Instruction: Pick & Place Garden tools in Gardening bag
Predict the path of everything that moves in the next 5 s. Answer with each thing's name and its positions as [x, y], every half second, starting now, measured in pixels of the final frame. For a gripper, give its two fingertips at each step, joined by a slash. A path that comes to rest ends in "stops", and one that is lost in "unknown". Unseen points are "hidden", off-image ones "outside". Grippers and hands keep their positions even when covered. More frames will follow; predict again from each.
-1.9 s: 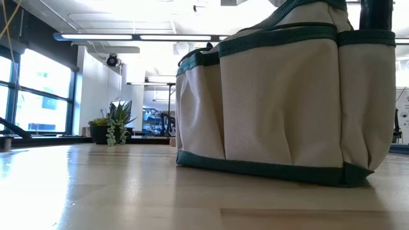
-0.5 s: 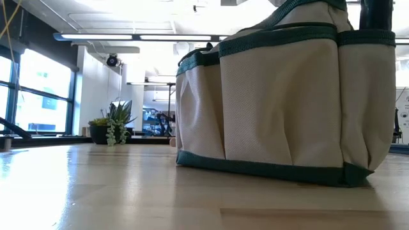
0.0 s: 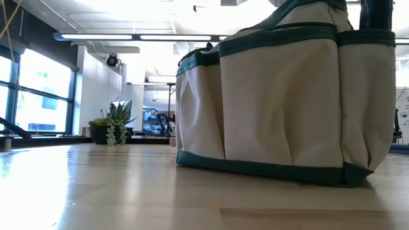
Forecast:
narrow trowel with wooden handle: hidden hidden [271, 1] [263, 3] hidden hidden hidden [188, 8] [187, 18] [189, 40] [194, 68]
robot's left gripper: outside outside outside outside outside outside outside outside outside [191, 5]/outside [203, 51]/[203, 47]

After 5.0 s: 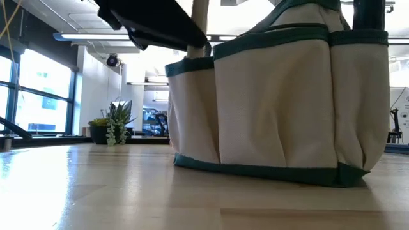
narrow trowel with wooden handle: [194, 68] [189, 66] [184, 65] stops
robot's left gripper: [203, 51]/[203, 47] [204, 58]/[205, 52] [203, 61]/[205, 53] [204, 23]/[207, 10] outside outside outside [183, 29]/[187, 18] [149, 54]/[153, 45] [148, 61]/[155, 54] [153, 88]/[155, 82]

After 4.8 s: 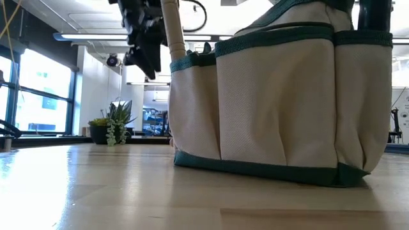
beige canvas gardening bag with green trim: [282, 100] [289, 98] [293, 97] [290, 98] stops
robot's left gripper: [153, 78]/[158, 71] [154, 94]/[156, 89] [173, 81]/[176, 72] [165, 93]/[171, 90] [168, 128]/[174, 128] [176, 130]/[183, 129] [178, 134]/[185, 133] [181, 144]/[188, 144] [184, 153]/[190, 154] [184, 158]/[186, 159] [181, 130]/[182, 131]

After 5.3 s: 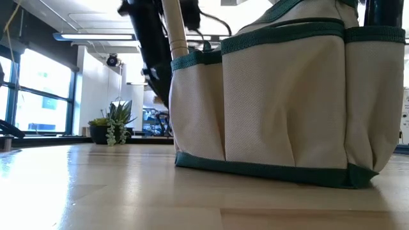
robot's left gripper: [169, 105]/[171, 106] [167, 43]/[168, 40] outside outside outside outside outside outside outside outside outside

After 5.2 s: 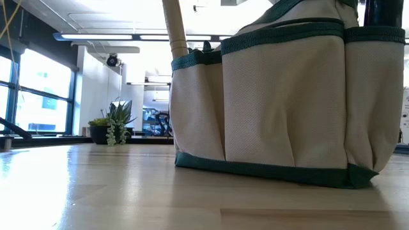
narrow trowel with wooden handle: [181, 62] [181, 62] [181, 62] [181, 62] [181, 62] [181, 62] [181, 62] [181, 62] [183, 62] [197, 61] [215, 60]
wide trowel with wooden handle: hidden hidden hidden hidden hidden hidden hidden hidden hidden [371, 18] [331, 28]
robot's left gripper: outside outside outside outside outside outside [82, 25]/[63, 13] [77, 34]/[56, 21] [75, 34]/[55, 20] [78, 30]/[58, 16] [80, 26]/[60, 10]
robot's right gripper: outside outside outside outside outside outside outside outside outside outside/[283, 13] [279, 44]/[277, 47]

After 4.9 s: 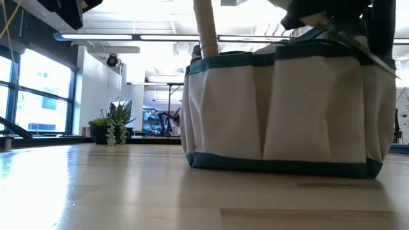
narrow trowel with wooden handle: [211, 60] [231, 61] stops
wide trowel with wooden handle: [334, 29] [320, 23] [338, 12] [349, 3] [327, 4] [305, 5] [301, 8] [301, 11] [305, 13] [309, 16] [315, 31]
robot's left gripper: [80, 26]/[60, 11] [80, 26]/[60, 10] [83, 21]/[62, 3] [49, 21]/outside outside outside outside outside outside outside outside
robot's right gripper: [282, 46]/[279, 50] [280, 25]/[281, 26] outside outside outside outside outside outside [278, 3]/[283, 8] [284, 18]/[288, 22] [292, 42]/[296, 46]

